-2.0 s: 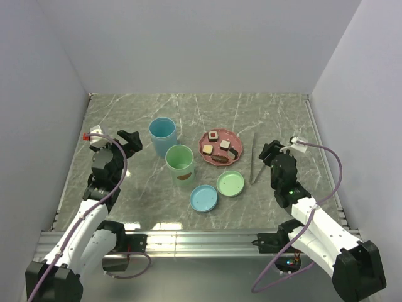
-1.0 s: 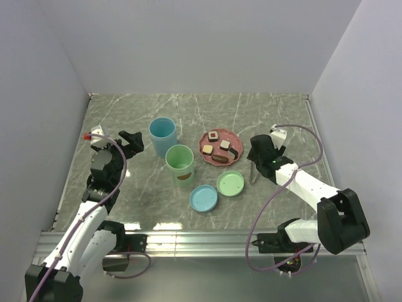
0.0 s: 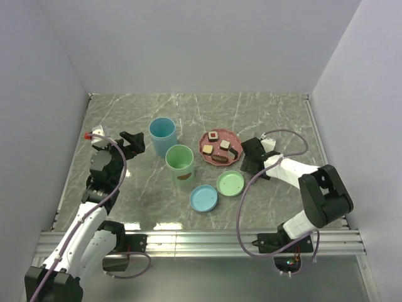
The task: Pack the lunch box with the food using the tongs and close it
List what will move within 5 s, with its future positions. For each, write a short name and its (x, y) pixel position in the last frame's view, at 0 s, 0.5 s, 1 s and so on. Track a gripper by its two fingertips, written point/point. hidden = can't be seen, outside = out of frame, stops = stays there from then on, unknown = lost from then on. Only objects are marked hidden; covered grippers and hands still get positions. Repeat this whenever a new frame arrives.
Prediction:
metal tongs: (258, 158) (258, 156) (260, 151) (259, 143) (244, 146) (232, 153) (228, 157) (223, 148) stops
robot's right gripper: (248, 169)/(264, 174) (252, 166)/(263, 170) (254, 159)/(264, 163) (256, 151)/(266, 155) (236, 155)/(246, 156) (235, 172)/(244, 172) (228, 169)/(238, 168) (222, 159)/(232, 159) (219, 160)/(229, 159) (218, 159)/(225, 158) (222, 158)/(228, 157)

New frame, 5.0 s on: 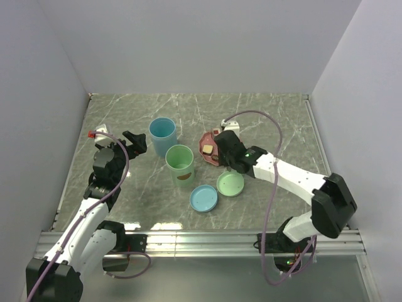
metal tongs: (222, 148) (212, 139) (191, 139) (181, 142) (177, 137) (200, 131) (234, 158) (245, 172) (242, 175) (240, 172) (240, 171)
sushi piece with red centre: (216, 133) (202, 122) (177, 121) (167, 125) hidden hidden hidden hidden hidden hidden hidden
robot's right gripper: (222, 157)/(228, 156) (219, 149)/(226, 148) (198, 153)/(204, 150) (188, 153)/(194, 150) (183, 151)/(193, 146) (202, 150)/(213, 146) (232, 172)/(244, 172) (243, 184)/(254, 185) (239, 185)/(250, 185) (238, 180)/(248, 180) (238, 181)/(244, 181)

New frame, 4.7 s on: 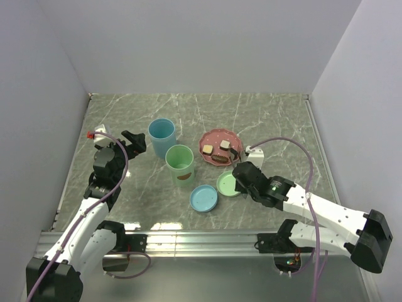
metal tongs: (240, 171) (240, 171) (239, 170) (238, 168) (233, 156) (210, 142) (187, 135) (177, 137) (174, 137) (182, 135) (204, 136)
black seaweed sushi roll: (232, 154) (232, 154) (233, 153) (232, 152) (225, 139) (199, 124) (176, 119) (165, 121) (164, 130) (166, 136) (166, 137)
robot's right gripper: (238, 181)/(245, 181) (238, 182)/(244, 182) (239, 181)/(245, 181) (239, 179)/(244, 178) (234, 167)/(239, 167) (213, 154)/(219, 152) (191, 148)/(196, 145) (183, 151)/(188, 148) (179, 153)/(187, 148) (182, 150)/(191, 146) (205, 150)/(214, 147)

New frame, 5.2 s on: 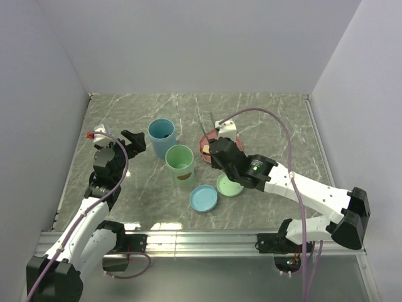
metal tongs: (215, 139) (230, 157) (229, 158) (229, 159) (230, 160) (229, 161) (229, 161) (226, 159) (215, 160) (205, 161) (197, 167)
sushi piece with white top: hidden (225, 145) (225, 145) (225, 145) (225, 145) (225, 145) (225, 145) (221, 143) (204, 142) (193, 142) (184, 156)
robot's right gripper: (214, 153)/(223, 151) (228, 166)/(237, 165) (227, 168)/(236, 168) (228, 170)/(237, 170) (229, 170)/(238, 170) (228, 171)/(238, 171) (228, 173)/(234, 173) (227, 165)/(233, 164) (213, 171)/(219, 170) (214, 177)/(219, 175) (208, 186)/(214, 183)

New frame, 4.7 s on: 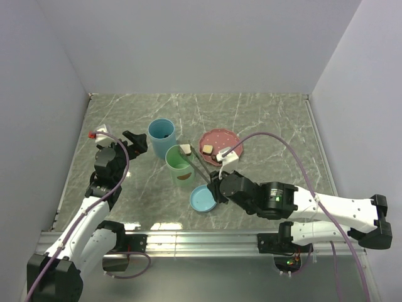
metal tongs: (197, 167) (196, 167) (198, 165) (207, 158) (225, 160) (219, 163) (213, 166) (215, 165) (220, 157) (219, 144) (202, 153)
sushi piece with white top: (185, 150) (183, 159) (181, 167) hidden hidden hidden hidden hidden hidden hidden hidden
sushi piece with yellow top: (207, 150) (207, 150) (207, 150) (207, 150) (207, 150) (207, 150) (207, 150) (209, 148) (214, 138) (211, 124) (189, 133)
robot's right gripper: (209, 184)/(215, 181) (207, 186)/(214, 182) (205, 186)/(213, 181) (211, 179)/(221, 175) (227, 171)/(237, 170) (218, 176)/(227, 175) (214, 176)/(223, 174) (215, 174)/(221, 173) (222, 165)/(228, 165) (221, 156)/(228, 155) (207, 170)/(213, 167)

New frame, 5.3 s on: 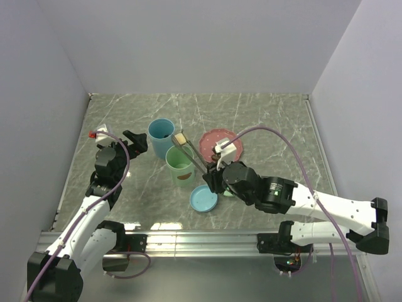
metal tongs: (195, 158) (195, 164) (196, 168) (203, 164) (209, 160) (223, 166) (231, 174) (229, 177) (226, 177) (225, 172) (224, 163)
sushi piece with yellow top: (180, 139) (181, 146) (181, 151) (178, 159) (175, 167) stops
robot's right gripper: (204, 175)/(210, 171) (206, 181)/(211, 178) (206, 185)/(213, 181) (207, 185)/(216, 179) (215, 180)/(225, 175) (230, 179)/(241, 178) (232, 189)/(242, 188) (229, 193)/(239, 191) (225, 191)/(235, 189) (228, 188)/(233, 187) (224, 175)/(227, 174)

